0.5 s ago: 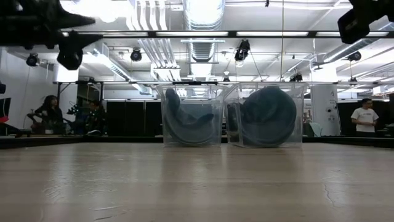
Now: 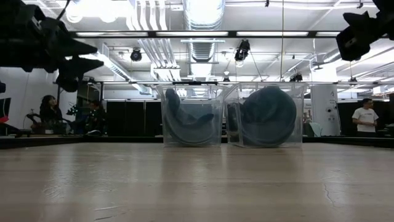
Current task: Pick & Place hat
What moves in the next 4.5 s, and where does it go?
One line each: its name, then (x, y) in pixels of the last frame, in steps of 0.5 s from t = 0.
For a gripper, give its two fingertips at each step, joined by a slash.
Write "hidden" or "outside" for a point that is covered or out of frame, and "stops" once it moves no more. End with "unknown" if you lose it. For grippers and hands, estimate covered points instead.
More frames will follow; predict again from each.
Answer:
robot's right gripper: outside/(347, 14) (374, 19)/(349, 36) (381, 19)/(354, 37) stops

